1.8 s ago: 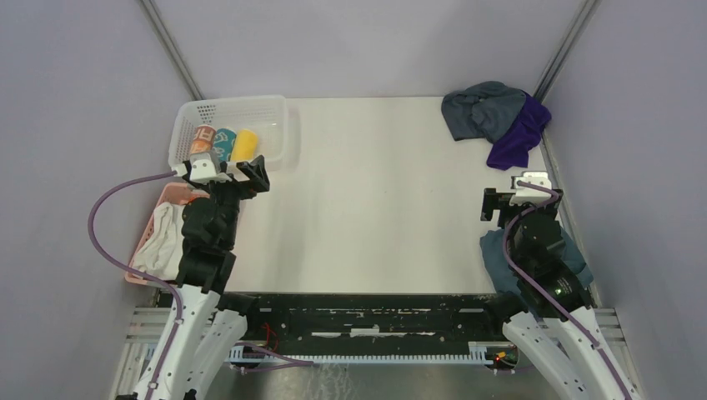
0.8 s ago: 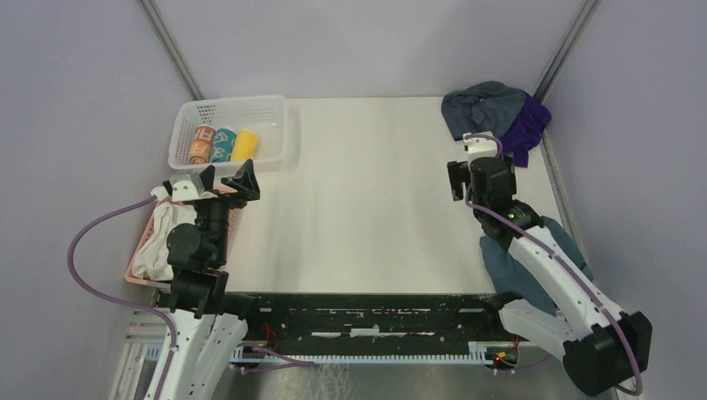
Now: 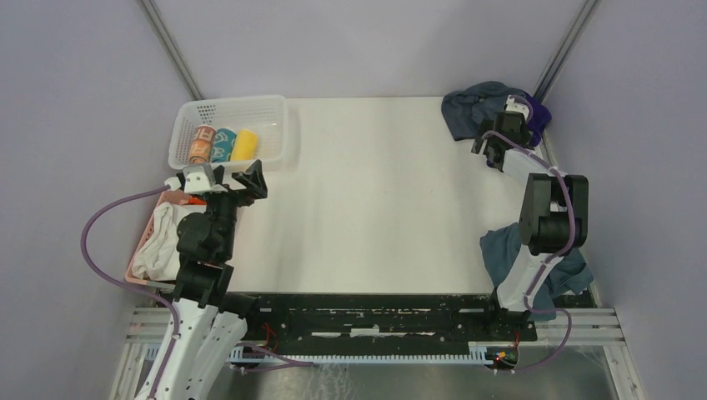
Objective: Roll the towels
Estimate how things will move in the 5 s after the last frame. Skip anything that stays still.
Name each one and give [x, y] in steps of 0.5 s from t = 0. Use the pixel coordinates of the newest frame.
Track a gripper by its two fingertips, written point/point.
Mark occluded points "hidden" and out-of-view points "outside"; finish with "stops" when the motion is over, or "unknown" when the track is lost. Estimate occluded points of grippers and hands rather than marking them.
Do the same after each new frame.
dark gray-blue towel: [482, 110] [480, 111] [468, 114] [428, 134] [383, 178] [372, 196] [376, 194] [380, 194] [388, 195] stops
robot's left gripper: [223, 164]/[257, 159] [224, 164]/[258, 159] [227, 164]/[261, 159] [226, 164]/[261, 159] [247, 162]/[279, 161] [291, 185]/[313, 182] [336, 227]/[360, 228] [347, 230]/[360, 231] [328, 222]/[336, 222] [328, 219]/[342, 219] [339, 223]/[353, 224]
robot's right gripper: [482, 147]/[509, 155] [469, 118]/[493, 123] [450, 128]/[462, 129] [411, 152]/[411, 152] [369, 204]/[373, 202] [375, 215]/[387, 209] [380, 227]/[394, 221] [396, 226]/[408, 221] [435, 216]/[451, 216] [403, 215]/[415, 212] [400, 225]/[407, 223]

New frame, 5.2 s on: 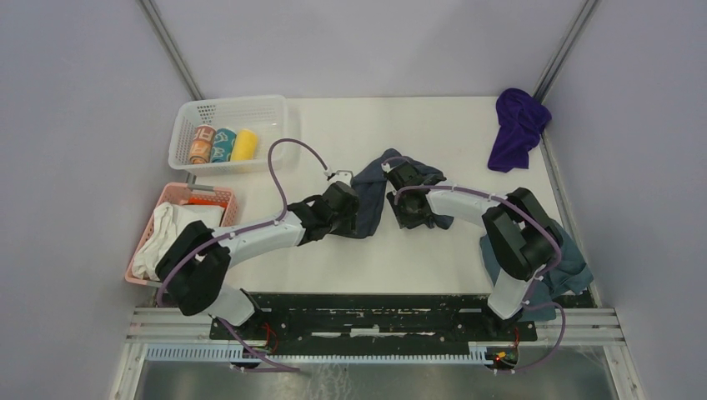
dark gray-blue towel: [389, 196] [389, 196] [389, 196] [389, 196] [388, 195] [384, 189] [374, 178] [366, 182] [378, 226] [375, 203] [371, 198]
robot's left gripper: [342, 223]/[356, 224] [358, 226]/[372, 229] [357, 233]/[370, 237] [359, 235]/[365, 237] [357, 226]/[357, 226] [302, 191]/[302, 191] [246, 128]/[246, 128] [203, 143]/[203, 143] [260, 163]/[260, 163] [266, 155]/[266, 155] [258, 151]/[258, 151]
robot's right gripper: [402, 224]/[408, 222] [403, 223]/[403, 223] [403, 223]/[403, 223] [403, 223]/[403, 223] [410, 218]/[410, 218] [438, 194]/[438, 194] [495, 138]/[495, 138] [533, 153]/[533, 153] [491, 162]/[491, 162] [485, 163]/[485, 163] [476, 154]/[476, 154]

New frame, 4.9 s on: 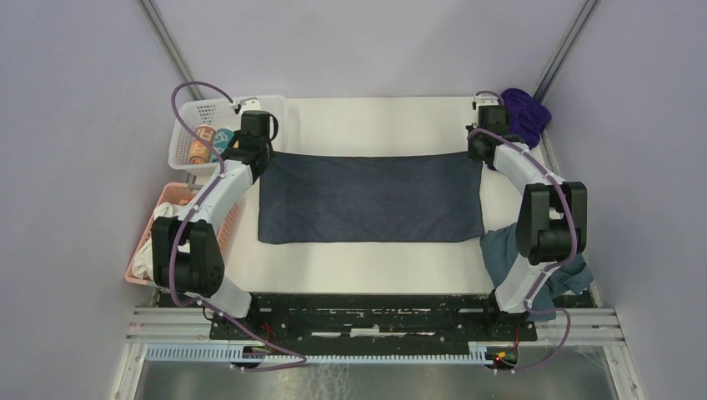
robot's left gripper: [259, 151]/[259, 151] [256, 151]/[256, 151] [254, 152]/[254, 152] [249, 156]/[249, 156] [248, 149]/[248, 149] [248, 150]/[248, 150] [248, 164]/[248, 164] [252, 195]/[252, 195] [258, 225]/[258, 225] [257, 224]/[257, 224] [257, 232]/[257, 232]
robot's right gripper: [477, 153]/[477, 153] [476, 150]/[476, 150] [472, 146]/[472, 146] [478, 151]/[478, 151] [477, 133]/[477, 133] [478, 138]/[478, 138] [484, 157]/[484, 157] [485, 195]/[485, 195] [484, 213]/[484, 213] [485, 213]/[485, 213] [484, 220]/[484, 220]

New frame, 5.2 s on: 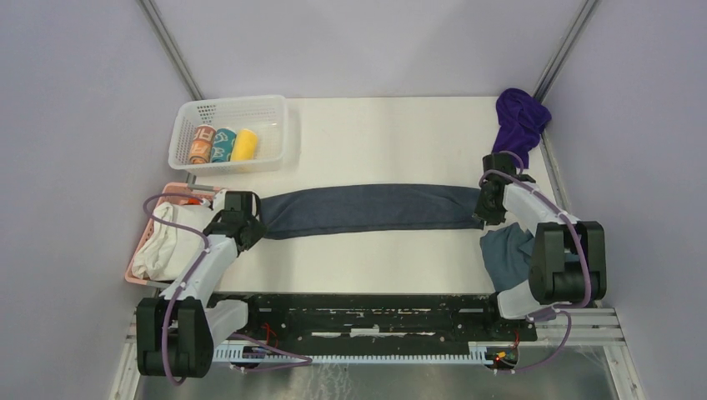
robot's left gripper: [253, 238]/[260, 232] [247, 215]/[263, 202] [260, 214]/[272, 205] [260, 213]/[270, 206] [260, 204]/[268, 198] [254, 188]/[266, 180] [261, 220]/[274, 211] [261, 221]/[274, 212] [258, 215]/[272, 207] stops
robot's right gripper: [480, 220]/[486, 222] [478, 203]/[496, 210] [478, 193]/[490, 198] [479, 191]/[483, 193] [486, 174]/[490, 176] [463, 161]/[472, 164] [410, 192]/[419, 192] [373, 208]/[380, 203] [362, 215]/[364, 210] stops

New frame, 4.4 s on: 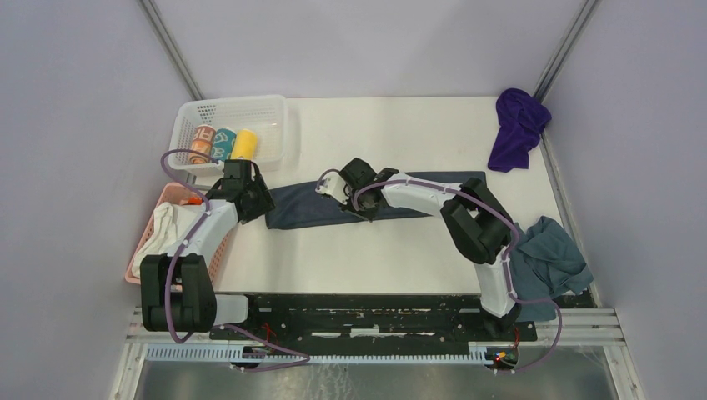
robot's left gripper: [256, 215]/[273, 207] [256, 215]/[273, 207] [256, 215]/[273, 207] [256, 215]/[273, 207] [256, 215]/[273, 207] [263, 222]/[278, 215] [269, 223]/[270, 223] [258, 226]/[258, 226] [254, 212]/[264, 208] [269, 202]/[274, 201] [264, 207]/[267, 205]
robot's right gripper: [364, 217]/[365, 213] [364, 215]/[366, 210] [366, 214]/[367, 211] [367, 213]/[367, 213] [367, 213]/[367, 213] [387, 204]/[391, 199] [428, 194]/[440, 193] [448, 199]/[463, 203] [436, 192]/[453, 194] [437, 178]/[454, 181] [460, 173]/[472, 179]

